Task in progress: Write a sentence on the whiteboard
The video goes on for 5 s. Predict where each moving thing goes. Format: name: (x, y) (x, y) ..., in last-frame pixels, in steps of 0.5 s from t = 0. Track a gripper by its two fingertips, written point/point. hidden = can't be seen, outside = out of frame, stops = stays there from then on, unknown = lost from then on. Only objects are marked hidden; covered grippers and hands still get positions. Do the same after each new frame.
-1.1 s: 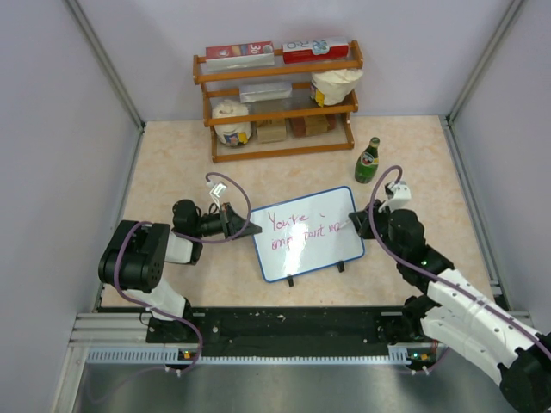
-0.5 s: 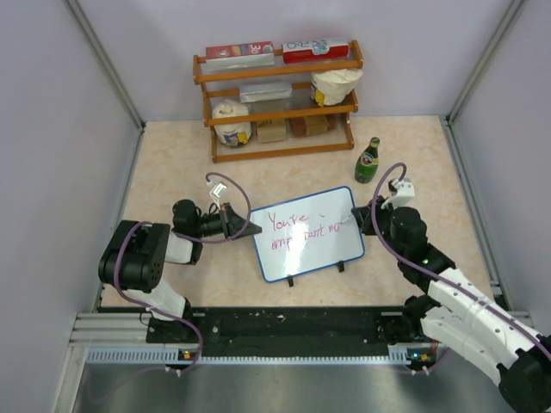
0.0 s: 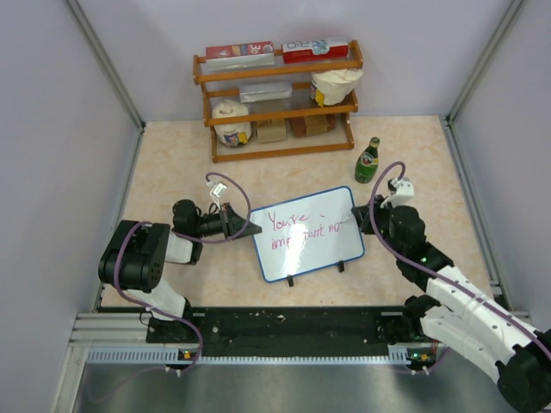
white marker pen: (356, 216) (356, 219) (357, 219) (359, 216) (360, 216) (362, 217) (361, 220) (359, 227) (356, 237) (352, 266) (352, 278)
robot's left gripper: (261, 228)/(261, 228) (261, 228)/(261, 228) (261, 228)/(261, 228) (261, 228)/(261, 228) (261, 228)/(261, 228) (261, 228)/(261, 228) (261, 228)/(261, 228) (260, 227)/(261, 228) (244, 213)/(254, 219) (215, 205)/(237, 211) (215, 197)/(237, 204)
robot's right gripper: (355, 208)/(356, 208) (355, 213)/(357, 213) (357, 211)/(358, 211) (358, 208)/(359, 208) (361, 214)/(362, 214) (361, 212)/(363, 212) (361, 206)/(363, 206) (362, 209)/(363, 209) (356, 232)/(357, 232) (354, 261)/(355, 261) (353, 270)/(358, 273)

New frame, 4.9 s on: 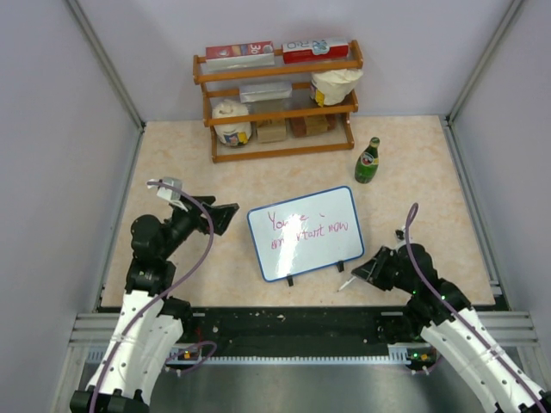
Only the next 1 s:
robot's right gripper: (353, 271)/(356, 273) (353, 254)/(373, 265) (365, 228)/(394, 234)

